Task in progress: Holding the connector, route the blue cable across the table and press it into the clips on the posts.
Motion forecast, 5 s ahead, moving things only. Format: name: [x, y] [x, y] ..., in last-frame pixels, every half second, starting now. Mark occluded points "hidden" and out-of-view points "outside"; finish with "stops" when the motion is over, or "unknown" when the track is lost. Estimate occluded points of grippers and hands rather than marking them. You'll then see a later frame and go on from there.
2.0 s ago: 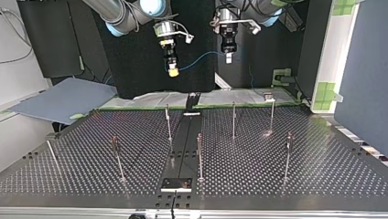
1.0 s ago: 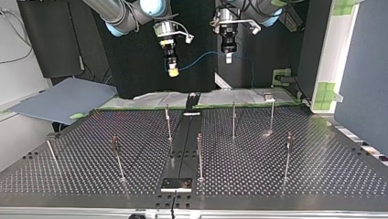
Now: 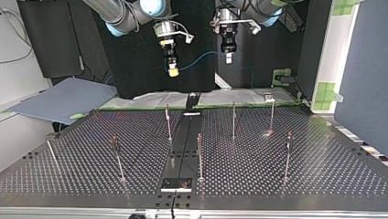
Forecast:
yellow connector: [173, 72] [173, 72] [173, 72] [173, 72] [173, 72] [173, 72] [173, 72] [175, 69] [175, 65] [179, 68] [184, 78]
robot's left gripper: [229, 62] [229, 62] [229, 62] [229, 62] [229, 62] [229, 62] [229, 62] [229, 62] [229, 62] [237, 66] [246, 73]
robot's right gripper: [175, 72] [175, 72] [175, 72] [175, 72] [175, 72] [175, 72] [175, 72] [175, 71] [175, 61] [177, 65] [185, 77]

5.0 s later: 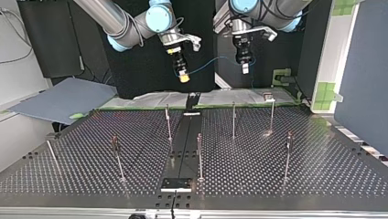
blue cable: [229, 64] [235, 70] [242, 78] [249, 86] [257, 94] [265, 103] [270, 112] [272, 120] [273, 123] stops
yellow connector: [184, 78] [194, 88] [200, 98] [207, 108] [215, 115] [219, 125] [222, 137] [226, 150] [228, 157] stops
robot's left gripper: [246, 73] [247, 72] [259, 81] [280, 96] [295, 112] [310, 125] [316, 137] [319, 145] [319, 150] [319, 156] [321, 159]
robot's right gripper: [185, 77] [195, 87] [203, 95] [209, 106] [216, 114] [220, 122] [222, 135] [227, 147] [229, 154] [226, 153] [226, 157]

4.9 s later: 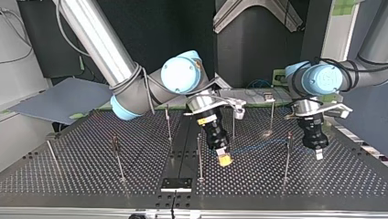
yellow connector: [225, 160] [226, 155] [225, 152] [225, 149] [224, 147] [223, 145] stops
robot's left gripper: [321, 159] [322, 155] [322, 150] [307, 130] [299, 122] [283, 119] [279, 134] [274, 140] [272, 146] [275, 144] [271, 133]
robot's right gripper: [226, 157] [227, 152] [227, 148] [225, 145] [224, 143] [223, 141] stops

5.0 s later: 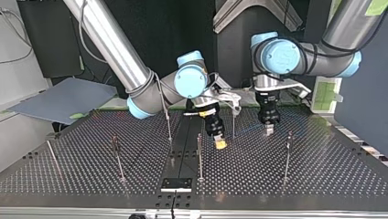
blue cable: [269, 120] [265, 117] [262, 113] [259, 110] [256, 109] [255, 110] [255, 111] [253, 112] stops
yellow connector: [221, 144] [217, 137] [216, 127] [215, 113] [212, 105] [209, 109] [208, 111] [206, 112] [198, 117] [194, 119] [191, 120]
robot's left gripper: [271, 133] [268, 121] [263, 114] [258, 104] [252, 103] [251, 106] [251, 109] [249, 114] [255, 125] [257, 128] [255, 122]
robot's right gripper: [221, 140] [217, 133] [216, 124] [215, 110] [211, 102] [209, 106] [208, 108] [206, 109] [198, 114] [194, 116] [192, 117]

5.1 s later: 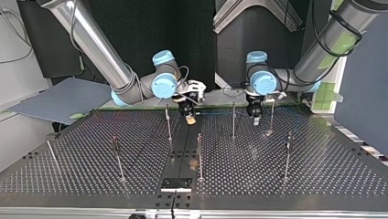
blue cable: [252, 114] [250, 113] [249, 113] [248, 113] [246, 113] [244, 114] [244, 115] stops
yellow connector: [191, 120] [190, 120] [189, 120] [188, 121] [186, 122] [185, 123] [185, 123] [186, 123] [186, 123] [181, 130] [172, 138]
robot's left gripper: [255, 121] [249, 111] [244, 106] [234, 100] [225, 105] [218, 112] [214, 116] [215, 114] [216, 114] [220, 119] [224, 125]
robot's right gripper: [192, 117] [191, 117] [191, 117] [189, 118] [187, 118] [186, 120] [186, 120] [187, 120] [187, 120] [182, 126] [173, 133]

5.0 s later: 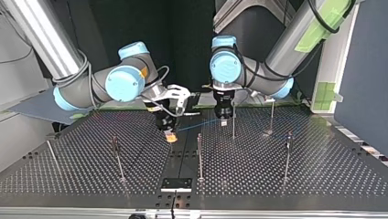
blue cable: [241, 116] [240, 118] [240, 120] [238, 121] [235, 126] [231, 130] [229, 133] [230, 131] [232, 126] stops
yellow connector: [172, 138] [165, 143] [161, 146] [159, 147] [156, 153] [152, 159] [150, 163] [149, 163] [148, 161] [145, 161] [139, 161]
robot's left gripper: [224, 125] [228, 133] [224, 141] [222, 145] [219, 155] [222, 166] [222, 163] [223, 149] [220, 135] [208, 129] [184, 126]
robot's right gripper: [173, 133] [167, 139] [165, 140] [164, 141] [162, 148] [155, 156] [154, 157] [153, 158] [152, 156] [150, 155] [144, 155]

